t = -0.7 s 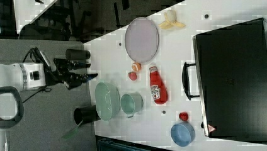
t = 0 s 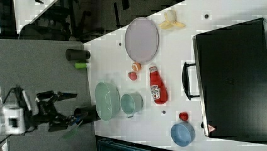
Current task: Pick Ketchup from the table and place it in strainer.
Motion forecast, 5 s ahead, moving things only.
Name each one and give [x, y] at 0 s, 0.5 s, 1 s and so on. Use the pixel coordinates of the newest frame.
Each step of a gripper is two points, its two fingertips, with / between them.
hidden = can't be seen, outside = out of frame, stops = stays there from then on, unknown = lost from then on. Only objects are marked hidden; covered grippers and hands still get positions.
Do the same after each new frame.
red ketchup bottle: [158, 86] [158, 86] [158, 86] [158, 86] [158, 86] [157, 86] [137, 88] [114, 91] [97, 93] [91, 96] [90, 100]
black robot gripper: [83, 119]/[77, 95] [119, 102]/[114, 92] [144, 89]/[138, 87] [151, 85]/[146, 84] [161, 85]/[155, 84] [165, 89]/[160, 88] [146, 91]/[142, 90] [124, 94]/[120, 93] [107, 96]/[103, 96] [100, 100]/[97, 99] [98, 103]/[95, 102]

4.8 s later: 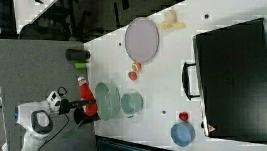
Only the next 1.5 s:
red ketchup bottle: [88, 98] [93, 102] [99, 105] [107, 105]
black robot gripper: [96, 101]/[93, 101] [101, 105]/[98, 105] [105, 108]/[102, 107] [101, 103]/[93, 101]

